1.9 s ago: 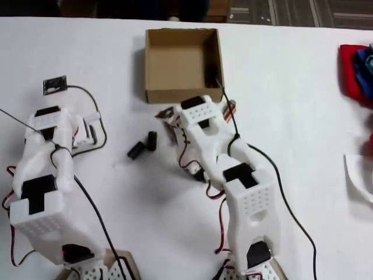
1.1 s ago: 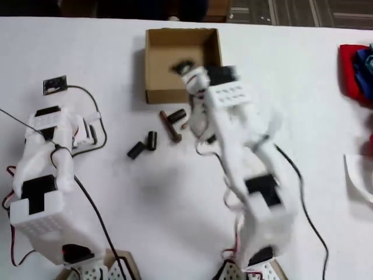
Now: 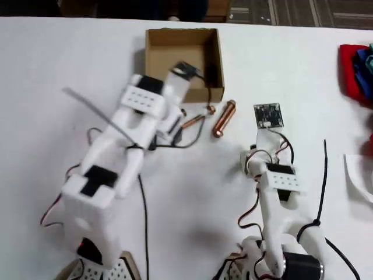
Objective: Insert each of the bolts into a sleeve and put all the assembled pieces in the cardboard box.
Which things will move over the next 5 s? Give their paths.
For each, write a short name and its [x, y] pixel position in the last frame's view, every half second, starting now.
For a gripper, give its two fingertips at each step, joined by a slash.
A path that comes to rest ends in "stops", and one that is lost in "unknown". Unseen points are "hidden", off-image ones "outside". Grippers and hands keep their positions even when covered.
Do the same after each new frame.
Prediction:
dark copper bolt: hidden [171, 127] [176, 128] [169, 127] [148, 156] [140, 197] [138, 215] hidden hidden [137, 187] [137, 187]
black sleeve: [177, 116] hidden [190, 116] stops
left gripper: [173, 144]/[154, 139] [185, 137]/[168, 134] [175, 135]/[167, 130] [162, 132]/[157, 128] [132, 163]/[129, 156] [126, 194]/[123, 185] [131, 187]/[121, 177] [131, 227]/[124, 213] [127, 212]/[120, 199] [124, 197]/[115, 185] [131, 187]/[118, 180]

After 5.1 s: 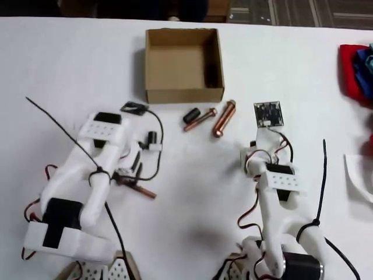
dark copper bolt: [137, 187] [137, 187] [137, 187] [137, 187] [137, 187] [138, 185] [146, 180] [162, 170] [172, 164] stops
left gripper: [133, 185]/[118, 180] [135, 189]/[120, 182] [136, 193]/[121, 184] [140, 185]/[123, 180] [134, 191]/[118, 183] [133, 191]/[118, 183] [140, 186]/[126, 179] [155, 175]/[142, 171] [179, 159]/[160, 155] [181, 157]/[160, 155] [172, 157]/[163, 155]

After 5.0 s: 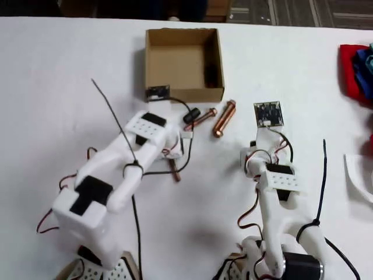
dark copper bolt: [172, 164] [166, 162] [161, 160] [159, 156] [153, 142] [154, 143] [169, 109] [170, 95] [190, 99] [200, 103] [201, 105]
black sleeve: hidden hidden hidden hidden hidden [249, 148] [226, 146] [213, 136] hidden hidden hidden
left gripper: [172, 157]/[163, 155] [166, 162]/[158, 158] [160, 167]/[153, 162] [159, 162]/[152, 157] [156, 141]/[149, 137] [157, 141]/[150, 137] [174, 113]/[164, 108] [176, 94]/[165, 92] [197, 100]/[185, 97] [206, 103]/[195, 101] [207, 105]/[197, 102]
right gripper: [252, 159]/[263, 158] [252, 159]/[263, 158] [252, 159]/[263, 158] [252, 159]/[263, 158] [252, 159]/[263, 157] [242, 149]/[254, 147] [220, 146]/[231, 143] [205, 135]/[218, 132] [198, 130]/[210, 126] stops

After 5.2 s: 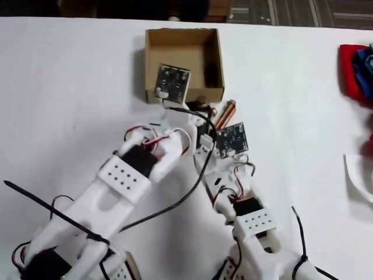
dark copper bolt: [202, 106] [203, 118] [207, 130] [218, 134] [220, 128] hidden hidden hidden hidden [200, 75] [201, 76]
left gripper: [207, 106]/[197, 103] [209, 122]/[198, 117] [196, 129]/[184, 123] [130, 116]/[115, 114] [98, 154]/[86, 152] [102, 165]/[91, 163] stops
right gripper: [198, 131]/[210, 127] [198, 133]/[210, 128] [201, 135]/[214, 131] [211, 139]/[224, 138] [212, 114]/[225, 113] [210, 78]/[222, 75] [208, 71]/[220, 69] [206, 75]/[218, 73] [203, 77]/[215, 75] [199, 80]/[213, 78] [208, 78]/[223, 77]

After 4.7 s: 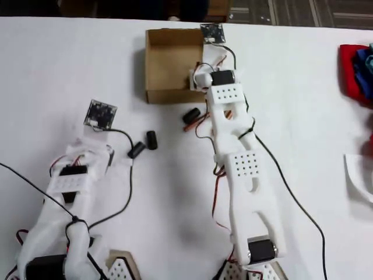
black sleeve: [152, 140] [152, 140] [152, 140] [152, 140] [152, 140] [152, 140] [152, 140] [152, 140] [153, 140] [159, 141] [165, 147]
left gripper: [101, 164]/[91, 162] [101, 164]/[91, 162] [101, 164]/[91, 162] [101, 164]/[91, 162] [101, 164]/[91, 162] [101, 164]/[91, 162] [82, 149]/[72, 150] [74, 143]/[64, 145] stops
right gripper: [196, 80]/[212, 78] [215, 77]/[230, 76] [233, 73]/[248, 74] [235, 75]/[248, 76] [232, 79]/[243, 79] [231, 78]/[242, 78] [174, 123]/[187, 118] [146, 145]/[161, 137] [146, 149]/[161, 142] [155, 147]/[166, 141] [161, 153]/[172, 147]

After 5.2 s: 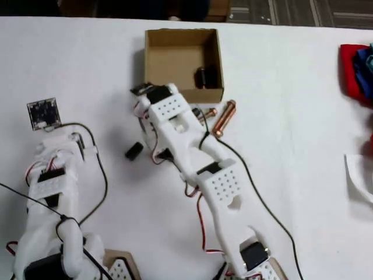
black sleeve: [192, 116] hidden hidden hidden hidden hidden hidden [179, 124] [177, 124] hidden hidden
left gripper: [74, 143]/[64, 145] [74, 143]/[64, 145] [121, 137]/[112, 134] [169, 130]/[161, 124] [190, 128]/[182, 120] [194, 129]/[185, 120] [198, 130]/[188, 120] [193, 135]/[184, 125] [187, 137]/[180, 128] [174, 158]/[169, 149] [177, 166]/[167, 152]
right gripper: [163, 157]/[174, 152] [168, 155]/[178, 149] [211, 161]/[221, 159] [254, 167]/[265, 168] [271, 169]/[282, 171] [270, 168]/[281, 170] stops

